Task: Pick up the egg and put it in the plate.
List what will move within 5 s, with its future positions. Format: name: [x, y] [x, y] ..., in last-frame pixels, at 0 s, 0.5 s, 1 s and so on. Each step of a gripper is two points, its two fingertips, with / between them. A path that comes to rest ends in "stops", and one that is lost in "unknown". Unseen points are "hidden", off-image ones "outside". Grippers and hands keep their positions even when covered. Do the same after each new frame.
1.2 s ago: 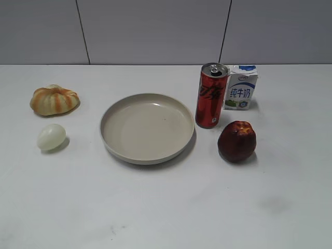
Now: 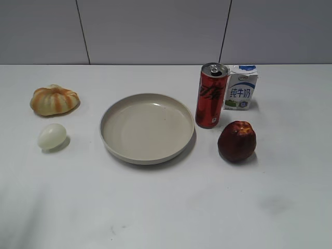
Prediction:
pale white egg: [51, 137] [51, 137] [51, 137] [51, 137] hidden hidden hidden [160, 131] [160, 131] [160, 130] [161, 134]
black robot gripper: outside [35, 127]/[39, 118] [58, 142]/[62, 131] [83, 144]/[85, 131] [139, 134]/[143, 123] [170, 128]/[175, 119] outside outside outside outside outside

